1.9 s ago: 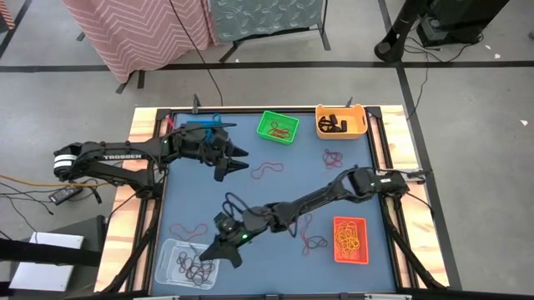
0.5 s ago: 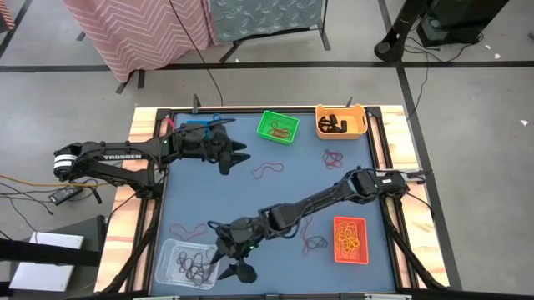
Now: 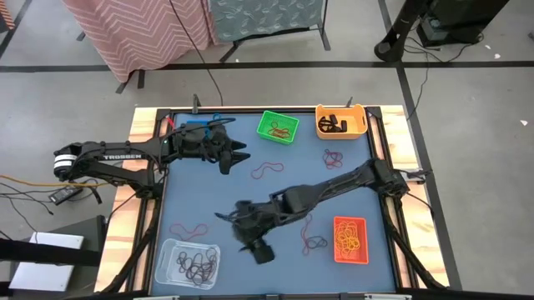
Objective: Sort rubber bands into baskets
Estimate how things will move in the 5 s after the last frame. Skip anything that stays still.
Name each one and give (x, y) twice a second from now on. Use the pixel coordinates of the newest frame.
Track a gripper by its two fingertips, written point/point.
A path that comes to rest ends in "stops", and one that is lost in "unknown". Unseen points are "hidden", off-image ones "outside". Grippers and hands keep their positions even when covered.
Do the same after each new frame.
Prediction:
black rubber band: (315, 242) (315, 242) hidden hidden hidden (205, 276) (200, 276) (201, 273) (202, 267) stops
robot's left gripper: (246, 146)/(250, 155) (245, 148)/(249, 157) (245, 148)/(249, 158) (246, 132)/(241, 142) (208, 108)/(206, 124) (214, 109)/(214, 123) stops
robot's right gripper: (238, 254)/(232, 237) (319, 249)/(316, 233) (316, 247)/(314, 235) (317, 241)/(317, 240) (283, 236)/(283, 236) (216, 256)/(216, 256) (191, 270)/(191, 270) (199, 260)/(199, 260) (203, 249)/(203, 245) (210, 250)/(209, 242) (282, 222)/(284, 205)

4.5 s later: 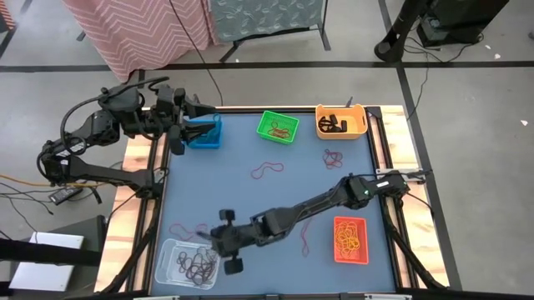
red rubber band: (305, 235) (305, 235) (305, 235) (305, 235) (305, 235) (308, 221) hidden hidden (279, 133) hidden hidden
robot's left gripper: (215, 109)/(215, 124) (215, 109)/(215, 124) (215, 120)/(216, 134) (226, 154)/(228, 166) (238, 179)/(238, 187) (240, 180)/(237, 188) (239, 154)/(240, 162) (229, 130)/(233, 132) (227, 126)/(232, 130) (230, 129)/(235, 135) (230, 129)/(235, 135)
robot's right gripper: (210, 250)/(209, 242) (282, 222)/(284, 205) (313, 218)/(327, 208) (303, 216)/(318, 212) (304, 222)/(317, 220) (309, 205)/(309, 205) (284, 130)/(284, 130) (277, 116)/(277, 116) (275, 120)/(279, 119) (269, 127)/(277, 123) (267, 157)/(270, 145)

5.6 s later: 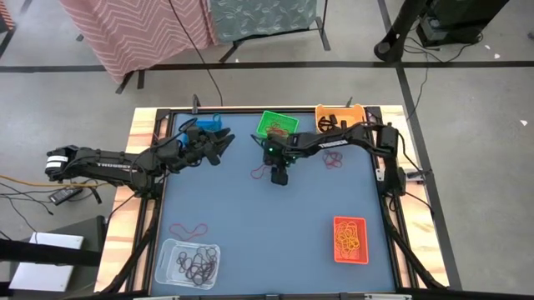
red rubber band: (267, 170) (269, 167) (272, 150) (275, 131) stops
robot's right gripper: (272, 173)/(274, 163) (280, 170)/(280, 170) (277, 126)/(277, 126) (280, 123)/(280, 123) (280, 126)/(283, 122) (304, 145)/(312, 136) (321, 160)/(331, 155) (316, 161)/(324, 156) (315, 158)/(323, 154) (316, 159)/(324, 156) (319, 160)/(320, 159)

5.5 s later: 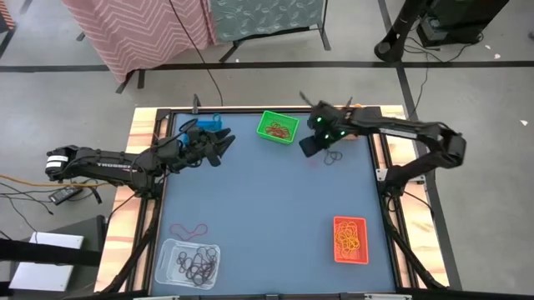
red rubber band: (317, 155) (285, 130) (277, 131) stops
black rubber band: (332, 157) (332, 157) (332, 157) (332, 157) (332, 157) (332, 157) (332, 157) hidden (255, 217) (224, 238) (203, 253)
robot's left gripper: (231, 129)/(235, 136) (231, 130)/(235, 136) (231, 130)/(235, 136) (231, 130)/(235, 136) (231, 130)/(235, 136) (231, 130)/(235, 136) (231, 130)/(235, 136) (228, 124)/(231, 130) (225, 120)/(227, 125) (233, 134)/(231, 144) (234, 138)/(231, 148)
robot's right gripper: (307, 150)/(307, 150) (285, 116)/(285, 116) (274, 120)/(274, 120) (277, 122)/(280, 120) (296, 135)/(305, 128) (326, 159)/(337, 156) (328, 158)/(338, 155) (316, 163)/(316, 163) (271, 187)/(271, 186) (219, 233)/(219, 233) (195, 253)/(195, 253)

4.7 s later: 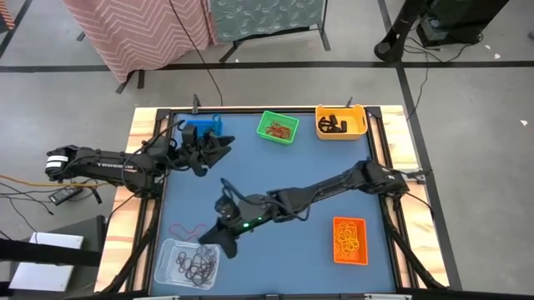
red rubber band: (189, 232) (189, 232) (189, 232) (189, 232) (189, 232) (189, 232) (189, 232) hidden hidden hidden (276, 130)
robot's left gripper: (234, 138)/(231, 148) (234, 138)/(231, 148) (234, 138)/(230, 147) (237, 143)/(233, 151) (215, 194)/(219, 207) (197, 211)/(204, 224) (197, 212)/(202, 223) (215, 203)/(216, 203) (259, 139)/(259, 139) (278, 110)/(278, 110) (275, 113)/(278, 116)
robot's right gripper: (200, 240)/(200, 240) (197, 257)/(197, 256) (205, 274)/(205, 262) (273, 238)/(274, 223) (311, 232)/(318, 223) (301, 237)/(308, 228) (301, 238)/(307, 229) (295, 241)/(301, 233) (271, 231)/(268, 226) (268, 213)/(268, 206) (268, 212)/(268, 204)

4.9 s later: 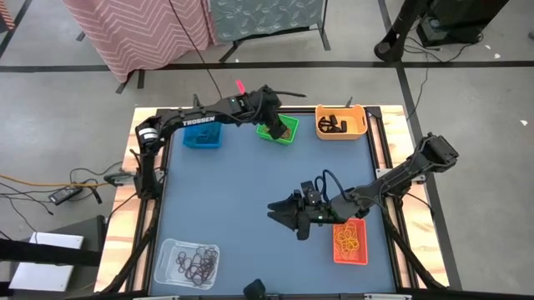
robot's left gripper: (275, 114)/(276, 115) (273, 126)/(277, 132) (229, 144)/(229, 147) (205, 153)/(205, 153) (207, 156)/(207, 156) (207, 156)/(206, 156) (201, 154)/(201, 154) (198, 154)/(197, 155) (197, 154)/(197, 154) (196, 155)/(196, 156) (197, 173)/(197, 174)
robot's right gripper: (268, 213)/(268, 205) (267, 213)/(268, 204) (263, 210)/(262, 203) (287, 182)/(287, 182) (310, 193)/(310, 192) (318, 171)/(318, 171) (321, 173)/(321, 172) (323, 170)/(323, 168) (342, 158)/(341, 155) (352, 154)/(350, 152) (352, 154)/(350, 152)

